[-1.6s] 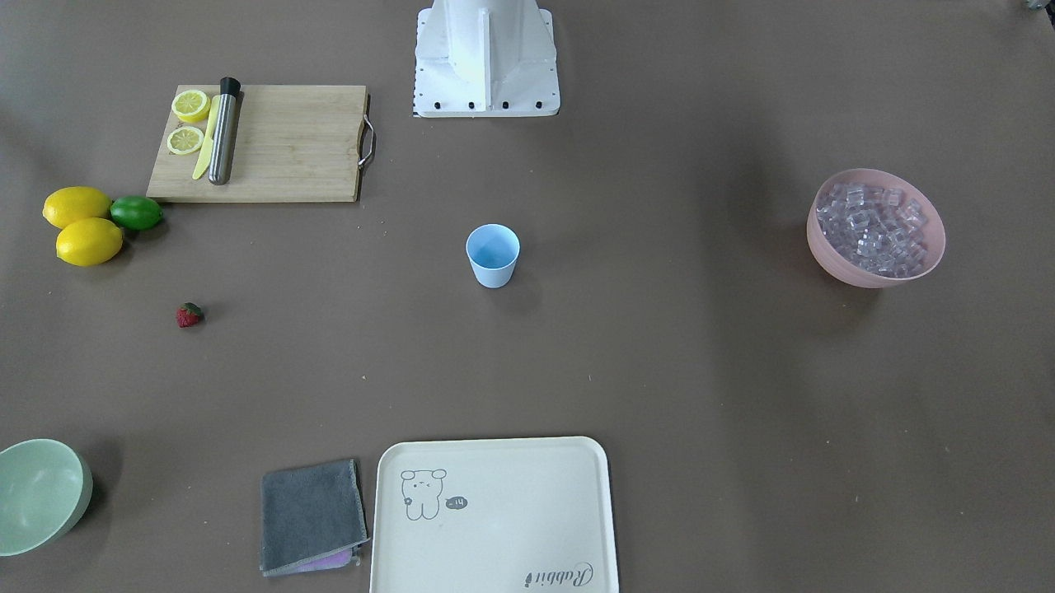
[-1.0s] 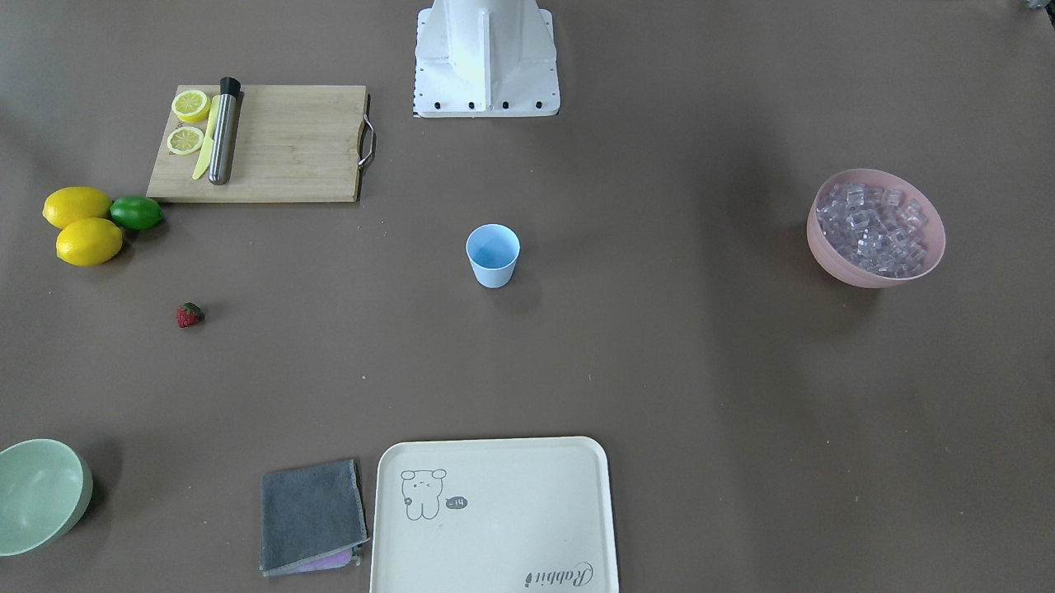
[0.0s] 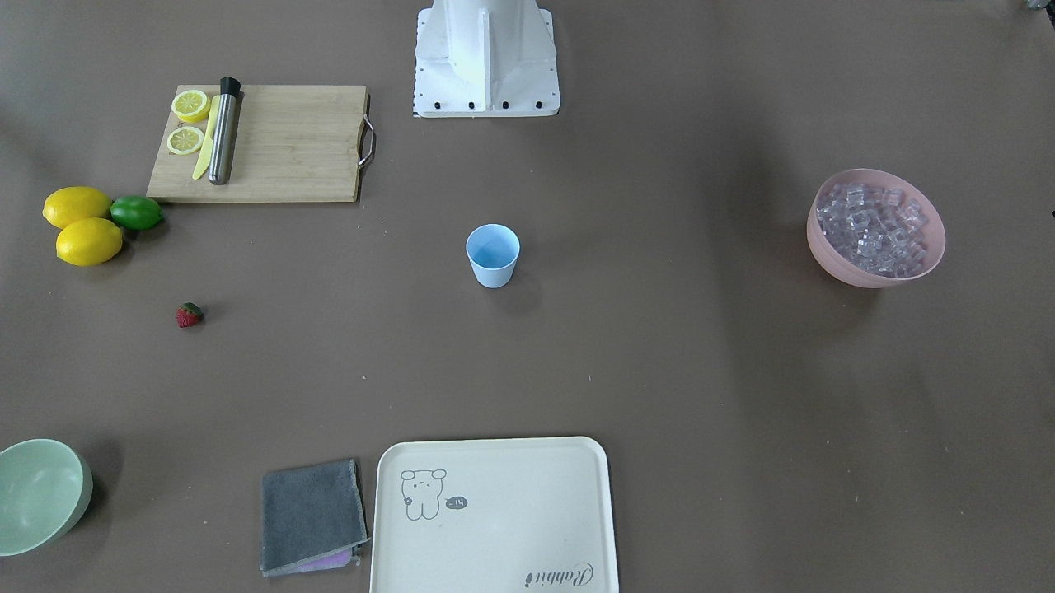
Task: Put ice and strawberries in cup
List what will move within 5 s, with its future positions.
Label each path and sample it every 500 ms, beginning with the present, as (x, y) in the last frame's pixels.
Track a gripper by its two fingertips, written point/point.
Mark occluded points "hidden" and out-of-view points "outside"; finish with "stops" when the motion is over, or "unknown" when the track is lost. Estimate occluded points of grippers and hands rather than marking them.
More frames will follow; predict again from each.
robot's left gripper: outside outside outside/(1045, 204) outside/(1032, 199) (1036, 218)/(979, 212) (940, 230)/(882, 230) (905, 231)/(853, 229) (900, 236)/(855, 233) (894, 240)/(858, 238) stops

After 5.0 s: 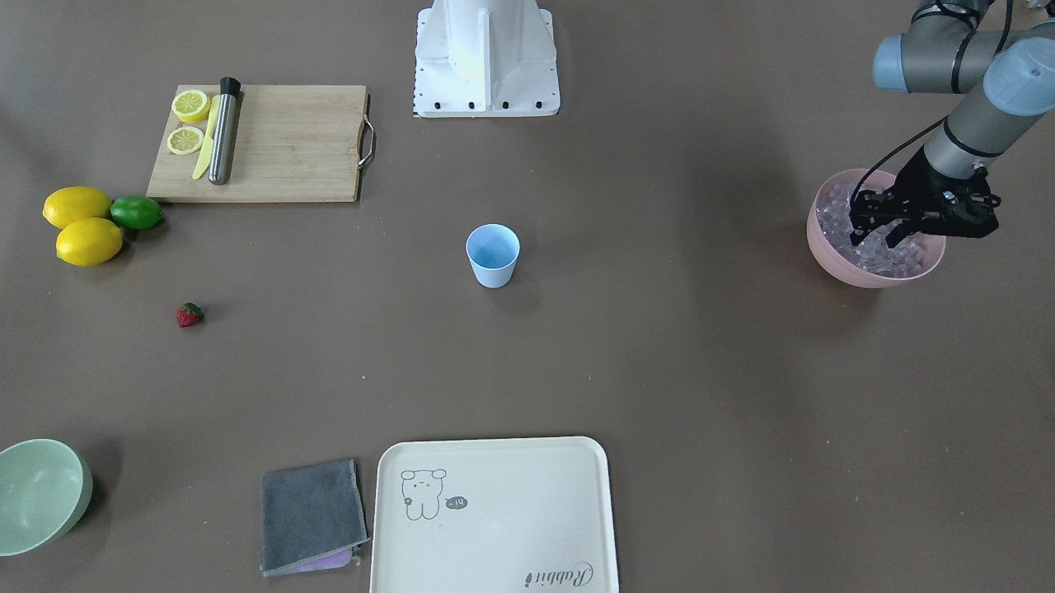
clear ice cube: (870, 247) (870, 248) (870, 249) (885, 251) (923, 234) (980, 203) (986, 188) (873, 207) (732, 218) (591, 230) (500, 245)
robot's left gripper: (889, 243)/(855, 241) (886, 245)/(856, 243) (875, 247)/(861, 247) (883, 248)/(868, 246) (925, 239)/(911, 236) (995, 200)/(979, 195) (1037, 188)/(1018, 183) (858, 209)/(840, 203) (632, 209)/(615, 204) (528, 226)/(512, 221) (508, 245)/(492, 240)

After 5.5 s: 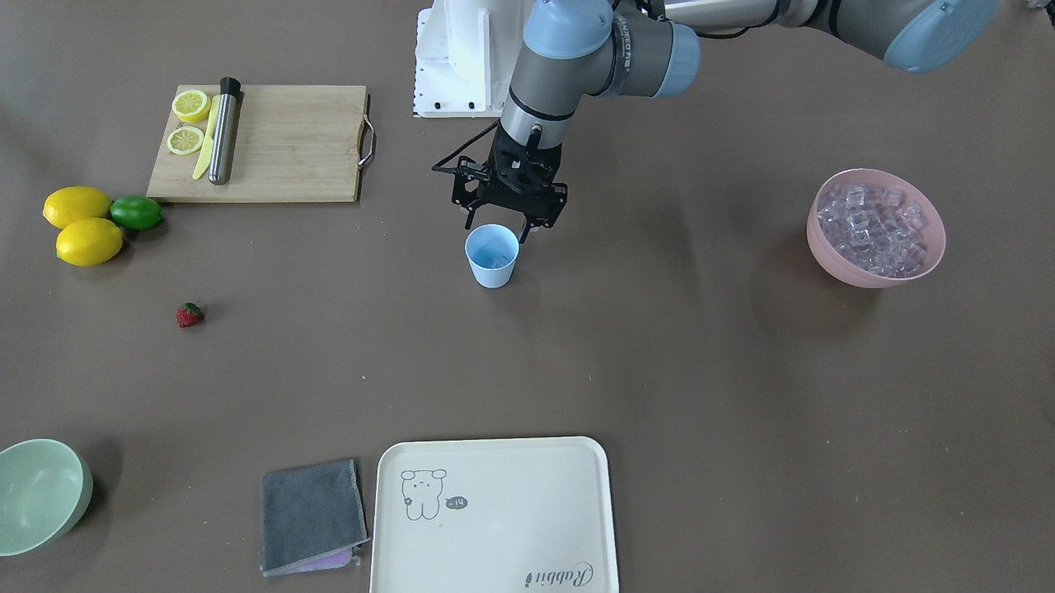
robot's left gripper: (518, 241)/(473, 229) (581, 219)/(514, 208) (800, 214)/(727, 207) (933, 216)/(869, 207) (952, 220)/(894, 218) (915, 222)/(859, 223) (901, 224)/(853, 227) (885, 226)/(855, 228) (877, 221)/(847, 223) (879, 219)/(850, 221) (870, 219)/(850, 221)

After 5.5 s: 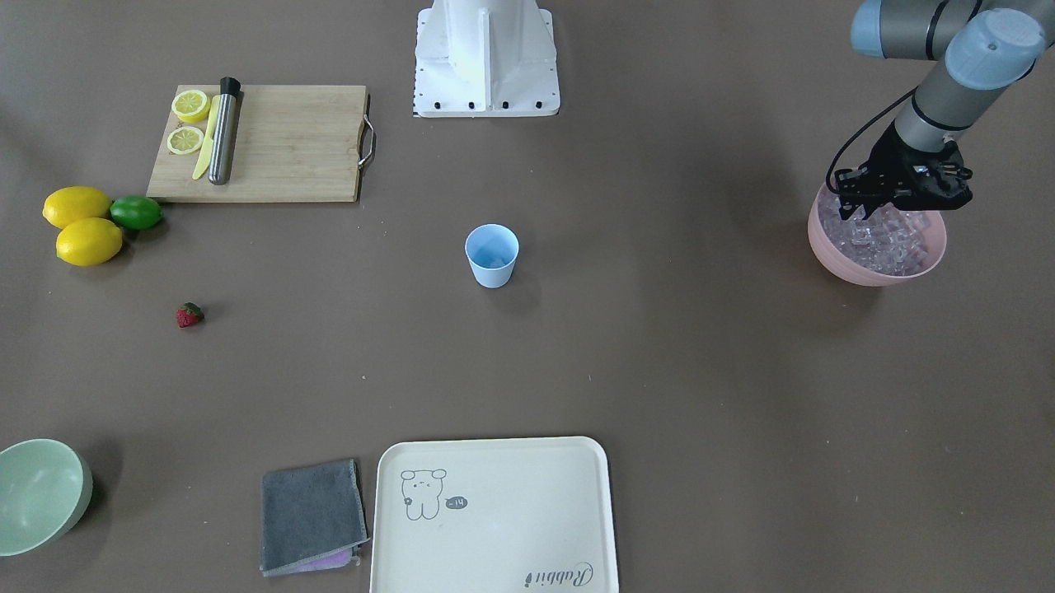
clear ice cube: (855, 214) (833, 210) (810, 206) (766, 205) (615, 222) (527, 231) (507, 232) (499, 247) (496, 259) stops
robot's left gripper: (862, 215)/(846, 216) (925, 205)/(907, 204) (953, 208)/(932, 207) (758, 206)/(737, 205) (578, 227)/(560, 225) (522, 237)/(504, 234) (510, 237)/(493, 233) (522, 238)/(478, 229) (606, 222)/(542, 216) (813, 224)/(744, 214) (911, 229)/(850, 213)

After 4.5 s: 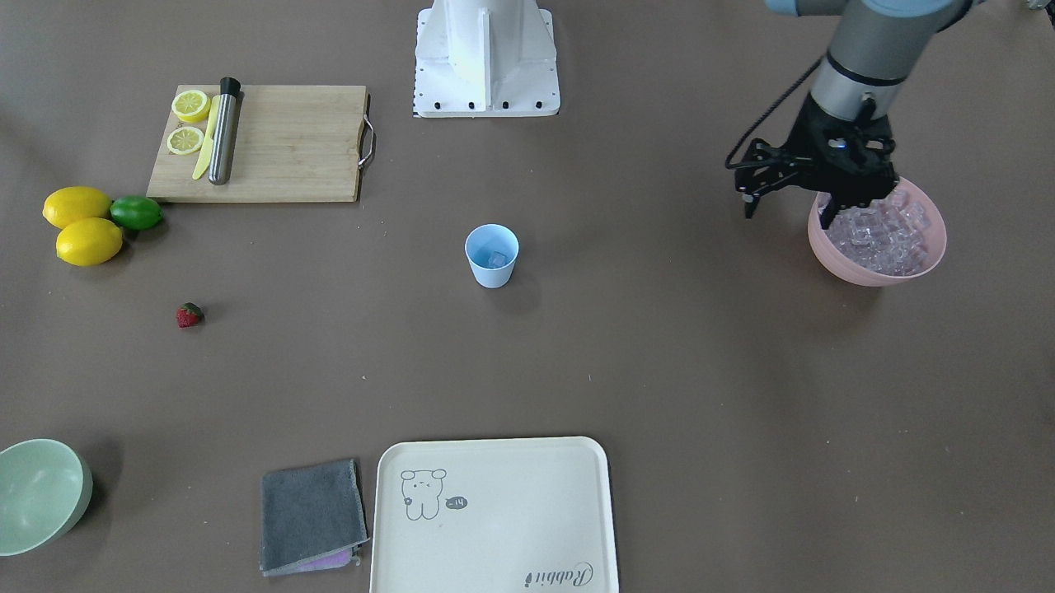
robot's left gripper: (822, 225)/(753, 215) (915, 228)/(854, 212) (948, 209)/(894, 199) (936, 208)/(892, 203) (909, 208)/(881, 205) (904, 203)/(864, 198) (892, 203)/(849, 198) (889, 205)/(847, 200) (886, 202)/(848, 198) (883, 197)/(850, 193) (879, 195)/(847, 192)

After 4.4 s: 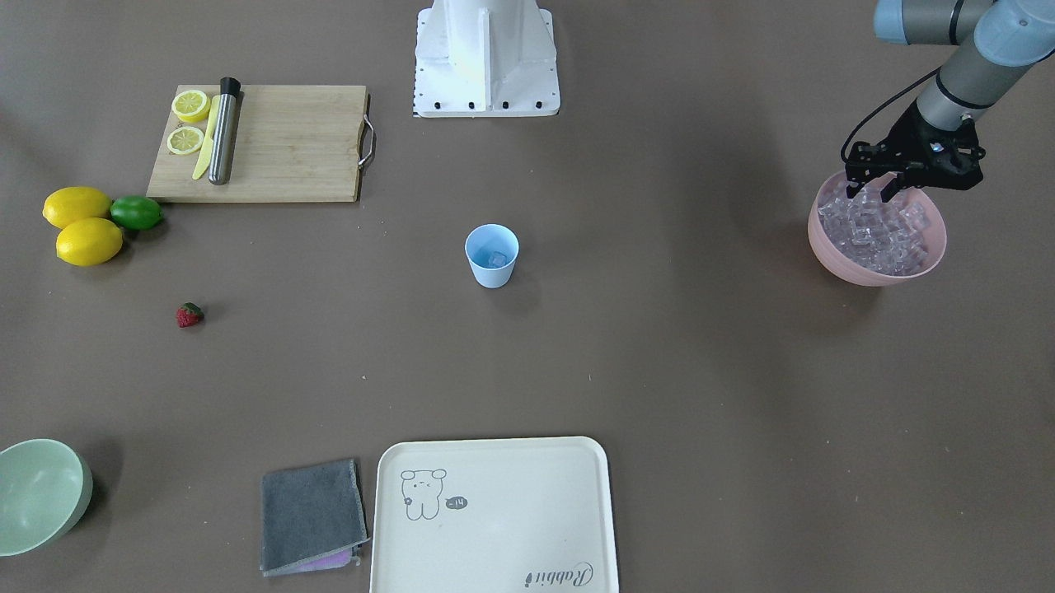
clear ice cube: (857, 194) (857, 194) (857, 194) (858, 193) (886, 197) (932, 203) (977, 209) (906, 209) (714, 202) (559, 236) (503, 245)
robot's left gripper: (883, 198)/(851, 195) (880, 195)/(847, 192) (877, 196)/(847, 192) (869, 196)/(849, 193) (857, 190)/(843, 188) (888, 186)/(874, 183) (1000, 196)/(982, 192) (903, 225)/(885, 219) (625, 203)/(608, 197) (521, 240)/(505, 236) (510, 257)/(494, 253)

